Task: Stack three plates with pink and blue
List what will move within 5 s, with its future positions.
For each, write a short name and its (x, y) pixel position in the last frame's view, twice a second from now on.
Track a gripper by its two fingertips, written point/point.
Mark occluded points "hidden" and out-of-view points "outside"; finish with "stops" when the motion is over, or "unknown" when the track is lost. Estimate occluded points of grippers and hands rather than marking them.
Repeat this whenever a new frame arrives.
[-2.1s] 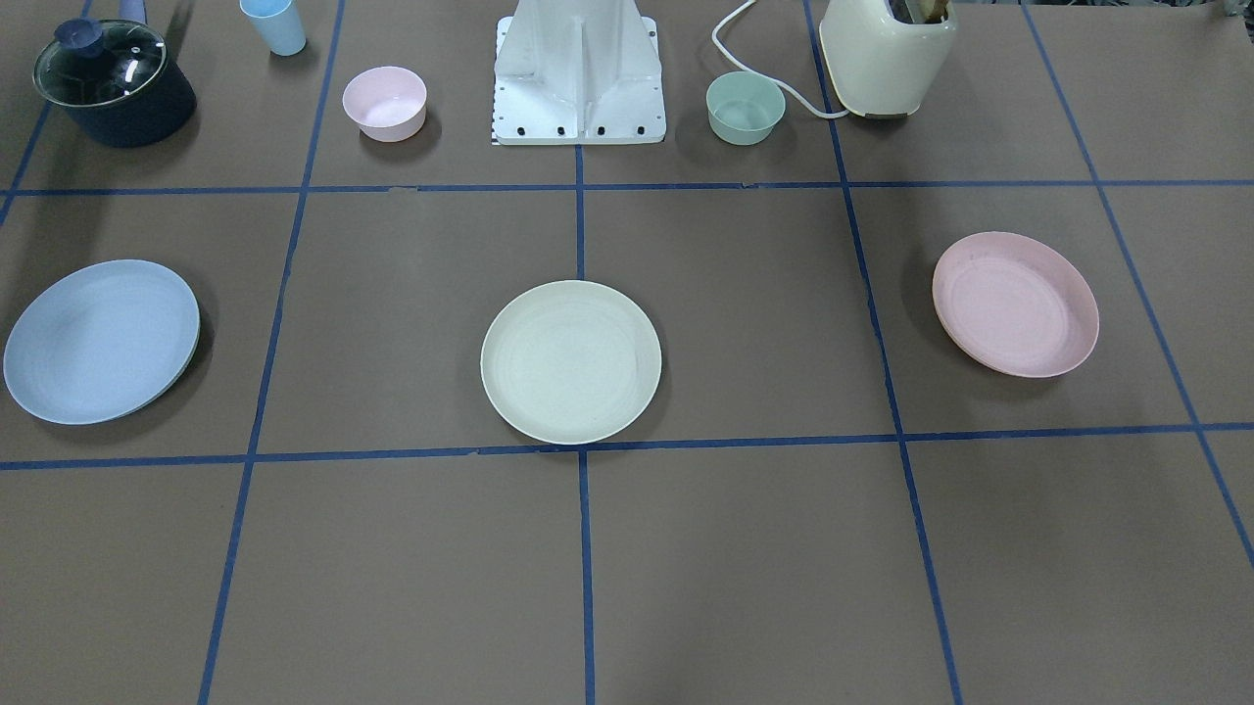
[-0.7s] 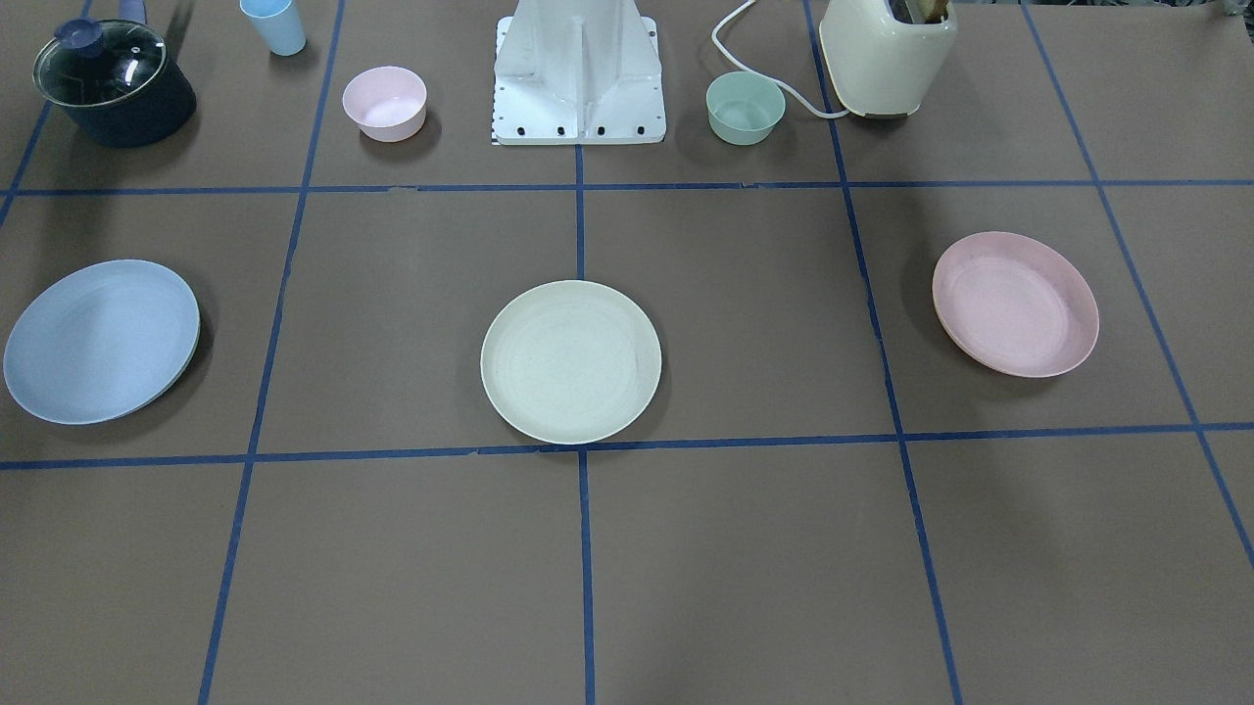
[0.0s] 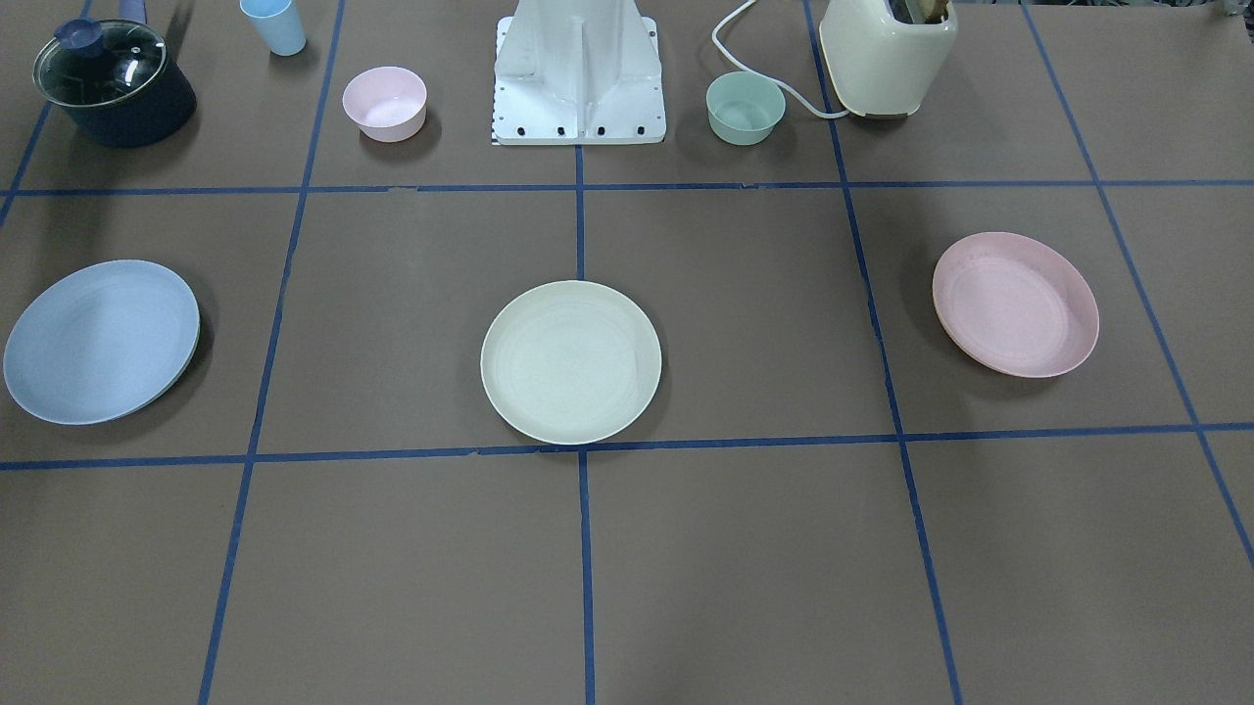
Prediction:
pink plate: (1015, 304) (1015, 304) (1015, 304) (1007, 301) (995, 298) (972, 279) (908, 274) (742, 302) (635, 324) (573, 344) (565, 350)
robot's left gripper: outside (1234, 312)/(1163, 290) (1143, 322)/(1081, 306) (1107, 325)/(1066, 314) (1076, 317)/(1074, 316) (1072, 299)/(1070, 298) (1029, 292)/(1026, 291) (812, 321)/(810, 320) (683, 348)/(681, 348) (659, 343)/(655, 342) (675, 342)/(639, 336)

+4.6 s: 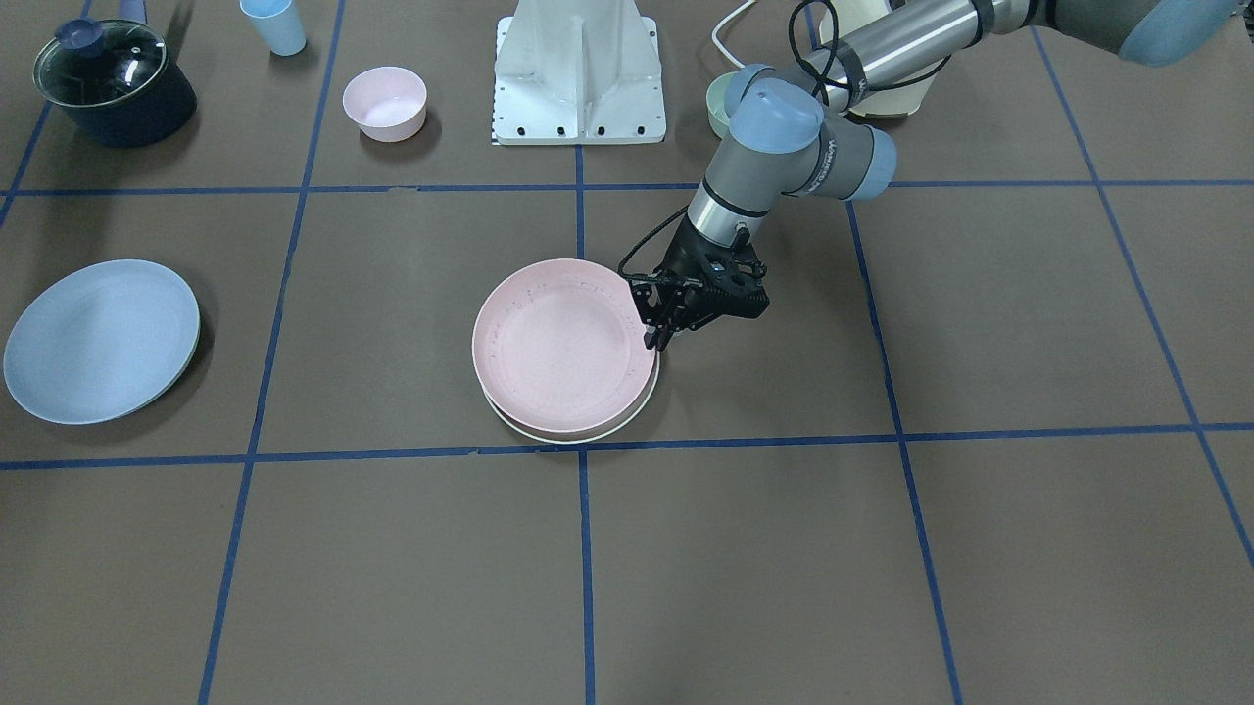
blue plate: (102, 341) (102, 341) (102, 341) (102, 341) (102, 341) (102, 341) (108, 332) (151, 320) (298, 326) (431, 329) (527, 331)
robot's left gripper: (659, 343)/(653, 342) (679, 341)/(639, 333) (769, 315)/(699, 290) (936, 320)/(857, 285) (1001, 321)/(918, 285) stops
robot's right gripper: outside outside outside (38, 282)/outside (63, 307)/(17, 311) (72, 311)/(37, 314) (69, 314)/(52, 315) (87, 317)/(83, 318) (177, 315)/(174, 316) (388, 312)/(385, 312) (472, 311)/(470, 311)

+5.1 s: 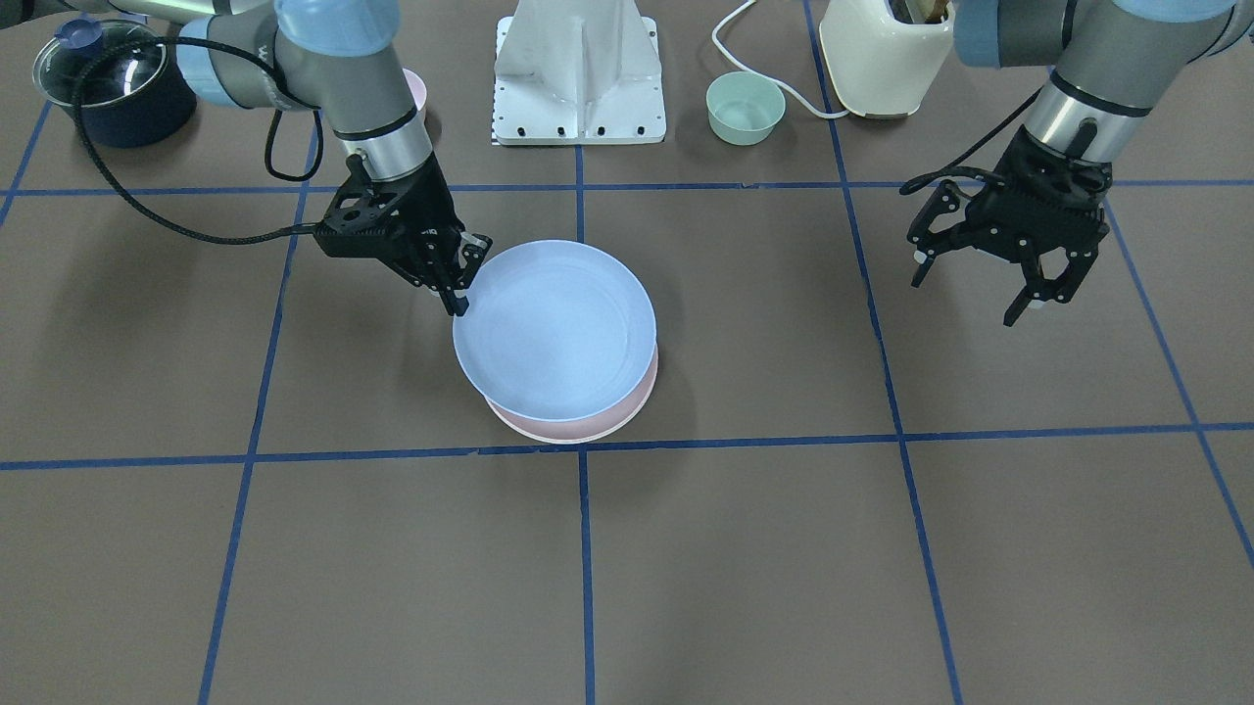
blue plate: (555, 331) (561, 349) stops
robot's left gripper: (1003, 319)/(920, 284) (1003, 319)/(920, 284) (1004, 319)/(921, 283) (1035, 318)/(951, 286) (1166, 311)/(1074, 293) outside/(1251, 285) outside outside outside outside outside
robot's right gripper: (478, 317)/(475, 317) (488, 323)/(479, 322) (503, 324)/(450, 321) (416, 346)/(339, 345) (209, 371)/(112, 379) outside outside outside outside stops

